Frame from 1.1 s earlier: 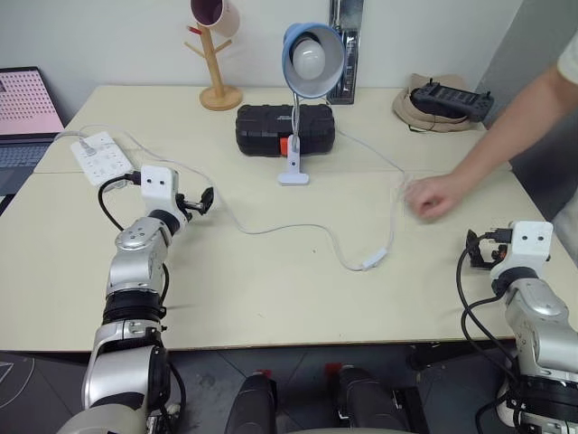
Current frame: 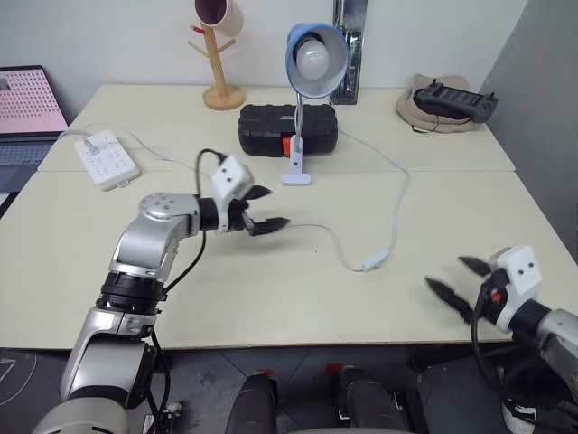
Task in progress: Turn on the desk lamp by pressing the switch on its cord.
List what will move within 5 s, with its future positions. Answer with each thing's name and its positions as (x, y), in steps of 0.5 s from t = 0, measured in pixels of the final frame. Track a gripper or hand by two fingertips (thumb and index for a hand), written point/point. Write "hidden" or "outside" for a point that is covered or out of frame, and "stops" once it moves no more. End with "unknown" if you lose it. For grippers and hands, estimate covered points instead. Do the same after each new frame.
white inline cord switch: (376, 259) (373, 258) (366, 257) (375, 259) (372, 257) (368, 242) (360, 217) (355, 202) (353, 206) stops
left gripper: (272, 192)/(291, 221) (334, 229)/(343, 265) (313, 231)/(323, 268) (288, 256)/(298, 299) (286, 255)/(298, 299) (296, 244)/(305, 277) (313, 227)/(318, 240) (331, 207)/(333, 209) (349, 203)/(351, 206) (351, 201)/(353, 203) (350, 199)/(352, 201)
right gripper: (424, 278)/(458, 258) (401, 302)/(430, 275) (395, 284)/(418, 254) (384, 272)/(378, 234) (383, 269)/(372, 241) (374, 255)/(368, 237) (362, 234)/(362, 226) (354, 223)/(358, 222) (353, 229)/(357, 227) stops
human hand: outside outside outside (561, 225)/(556, 225) (552, 217)/(548, 219) outside outside outside (567, 227)/(561, 230) (562, 226)/(558, 231) (561, 228)/(557, 232)

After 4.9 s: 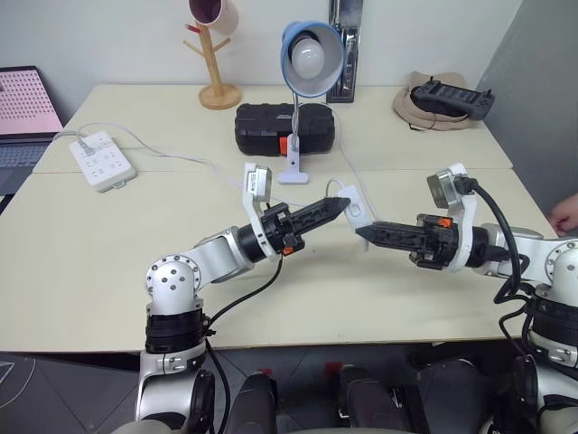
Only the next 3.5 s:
white inline cord switch: (356, 208) (358, 205) (359, 197) (359, 198) (359, 194) (359, 193) (357, 193) (336, 206)
left gripper: (350, 199)/(351, 201) (353, 197)/(355, 200) (359, 201)/(361, 203) (361, 194)/(363, 197) (362, 189)/(364, 192) (361, 185)/(363, 188) (340, 168)/(338, 184) (264, 207)/(284, 221)
right gripper: (355, 231)/(359, 229) (358, 229)/(361, 226) (359, 222)/(362, 220) (358, 222)/(361, 220) (359, 219)/(362, 217) (360, 217)/(364, 215) (358, 217)/(361, 215) (340, 221)/(346, 212)

